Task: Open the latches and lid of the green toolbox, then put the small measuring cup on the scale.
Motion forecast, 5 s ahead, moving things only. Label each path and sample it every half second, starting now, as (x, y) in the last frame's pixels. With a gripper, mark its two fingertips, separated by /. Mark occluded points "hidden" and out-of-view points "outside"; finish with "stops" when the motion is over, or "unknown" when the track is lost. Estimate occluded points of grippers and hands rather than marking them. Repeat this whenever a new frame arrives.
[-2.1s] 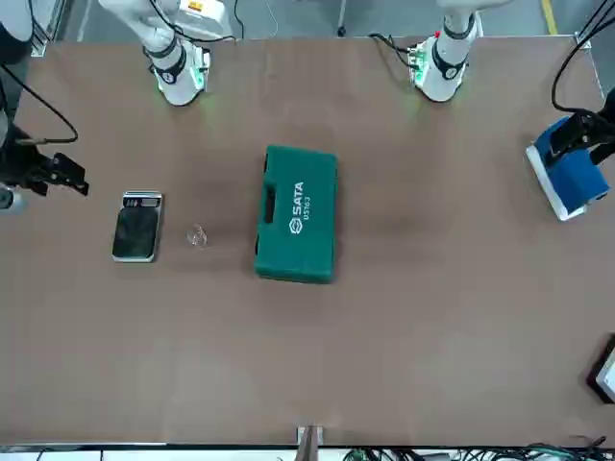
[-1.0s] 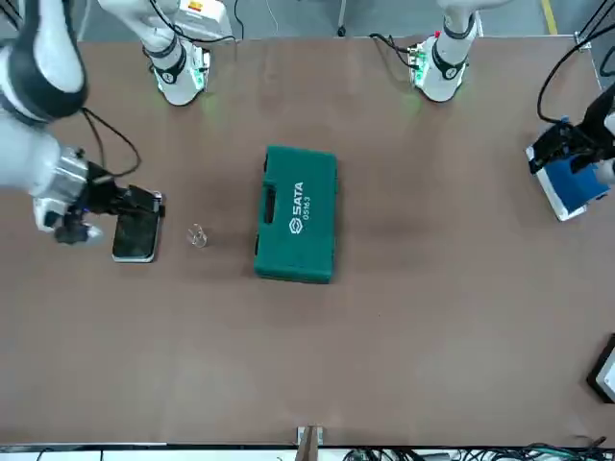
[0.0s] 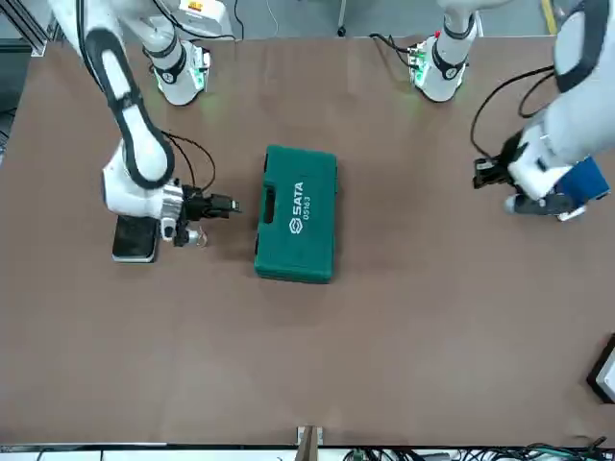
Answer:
left gripper: (240, 213)/(239, 204) (255, 214)/(254, 205) (261, 213)/(260, 205) (264, 212)/(263, 205) (265, 211)/(264, 205) (265, 211)/(264, 204) (265, 210)/(264, 204) (266, 209)/(265, 203) (267, 207)/(266, 202) (270, 204)/(269, 198) (274, 197)/(273, 190)
right gripper: (475, 188)/(474, 180) (462, 190)/(461, 181) (457, 191)/(456, 182) (455, 192)/(454, 183) (451, 192)/(450, 183) (448, 192)/(447, 183) (448, 192)/(447, 183) (448, 193)/(447, 184) (449, 193)/(448, 184) (450, 193)/(449, 184) (443, 202)/(442, 193)

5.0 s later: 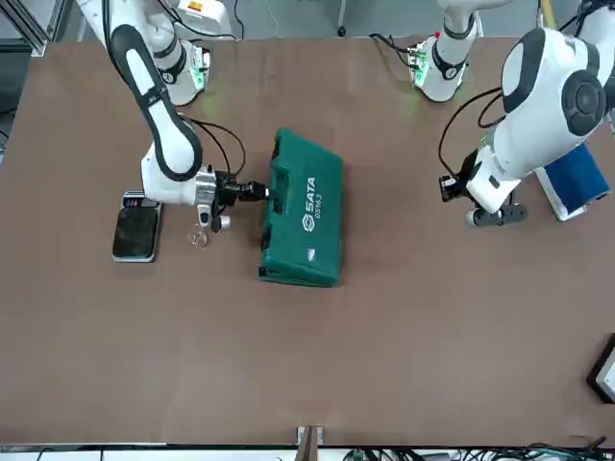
green toolbox: (303, 210) (307, 209) (309, 208) (310, 207) (310, 207) (311, 207) (311, 208) (311, 209) (324, 212) (328, 214) (330, 215)
left gripper: (274, 197)/(273, 190) (284, 191)/(283, 184) (290, 188)/(289, 182) (296, 186)/(295, 179) (302, 183)/(301, 176) (309, 181)/(308, 173) (319, 177)/(319, 168) (334, 174)/(336, 164) (344, 174)/(346, 166) (333, 181)/(335, 172) (305, 187)/(307, 178)
right gripper: (443, 202)/(442, 193) (421, 219)/(419, 210) (419, 224)/(417, 216) (412, 230)/(410, 222) (404, 230)/(403, 223) (392, 230)/(390, 222) (381, 226)/(379, 218) (377, 217)/(376, 209) (381, 214)/(381, 206) (384, 214)/(384, 206) (389, 214)/(389, 206)

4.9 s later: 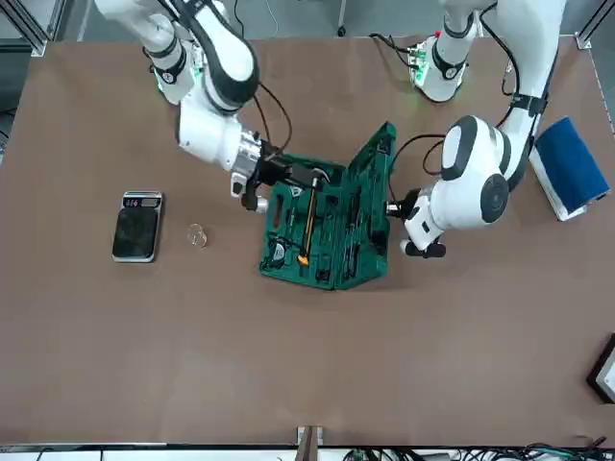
green toolbox: (329, 214) (333, 216) (333, 216) (334, 216) (338, 219) (334, 223) (328, 227) stops
left gripper: (321, 187)/(323, 178) (242, 186)/(243, 178) (143, 162)/(145, 153) (86, 150)/(88, 140) (94, 170)/(96, 160) (140, 205)/(142, 194) (180, 226)/(184, 214) (201, 234)/(205, 222) (210, 241)/(214, 230) stops
right gripper: (386, 214)/(386, 206) (398, 214)/(398, 206) (398, 214)/(398, 206) (400, 218)/(400, 210) (408, 224)/(408, 216) (407, 229)/(407, 221) (405, 233)/(405, 226) (404, 234)/(404, 226) (402, 236)/(402, 228) (410, 235)/(409, 227) (430, 229)/(429, 221)

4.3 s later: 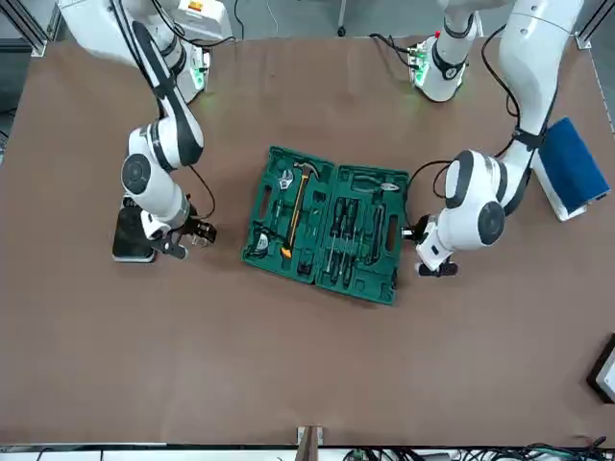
small clear measuring cup: (197, 236) (197, 236) (197, 236) (197, 236) (197, 236) (197, 237) (184, 236) (167, 234) (151, 231) (123, 233) (126, 232)
left gripper: (211, 243)/(216, 231) (210, 243)/(216, 230) (209, 242)/(215, 229) (208, 242)/(214, 229) (204, 243)/(210, 229) (201, 241)/(207, 230) (188, 241)/(194, 229) (173, 240)/(178, 228) (158, 239)/(161, 227) (128, 236)/(130, 223) (130, 234)/(132, 221)
right gripper: (402, 237)/(402, 230) (422, 231)/(421, 223) (442, 226)/(440, 217) (465, 215)/(463, 206) (510, 189)/(508, 179) (526, 175)/(524, 165) (528, 171)/(526, 161) (529, 169)/(526, 159) (529, 166)/(527, 157) (525, 165)/(523, 156) (524, 169)/(522, 159)

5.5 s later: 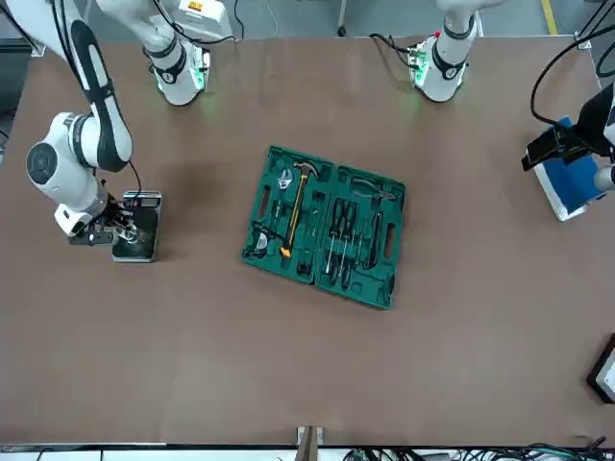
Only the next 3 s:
left gripper: (133, 233)/(135, 220) (133, 234)/(137, 219) (130, 232)/(135, 216) (125, 229)/(130, 213) (112, 218)/(116, 203) (93, 201)/(96, 188) (74, 184)/(77, 174)
right gripper: (524, 171)/(522, 161) (524, 172)/(522, 162) (525, 172)/(524, 162) (528, 172)/(526, 162) (533, 169)/(531, 159) (540, 164)/(537, 155) (546, 159)/(543, 151)

